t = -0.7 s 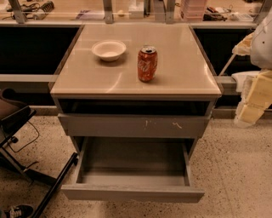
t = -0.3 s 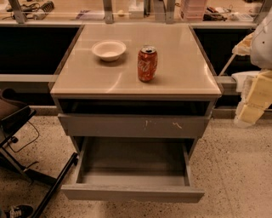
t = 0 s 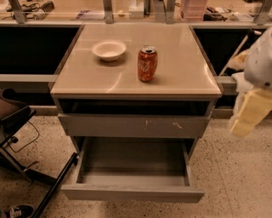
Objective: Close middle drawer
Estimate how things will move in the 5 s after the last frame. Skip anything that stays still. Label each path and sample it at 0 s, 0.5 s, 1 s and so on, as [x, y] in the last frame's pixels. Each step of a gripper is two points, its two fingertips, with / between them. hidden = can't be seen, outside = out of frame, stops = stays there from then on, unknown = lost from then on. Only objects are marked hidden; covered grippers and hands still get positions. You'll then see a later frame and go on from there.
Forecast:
gray drawer: [133, 167] [133, 167] [133, 167] [133, 167] [133, 167] [133, 167] [133, 167] [133, 167] [133, 167] [133, 165] [133, 161]
robot gripper: [235, 137]/[228, 65] [205, 172]/[215, 101] [189, 195]/[206, 131] [180, 212]/[199, 157] outside outside outside outside outside [142, 216]/[174, 189] [137, 216]/[168, 184]

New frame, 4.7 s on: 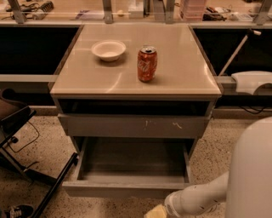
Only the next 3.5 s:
gray drawer: [133, 164] [133, 160] [133, 156] [133, 153] [133, 150] [134, 145] [134, 141] [134, 138]
robot gripper: [142, 216]/[173, 187] [135, 215]/[165, 183] [128, 212]/[157, 179] [122, 207]/[150, 174] [122, 204]/[150, 172] [119, 199]/[147, 167] [109, 185]/[138, 156] [105, 180]/[133, 151]

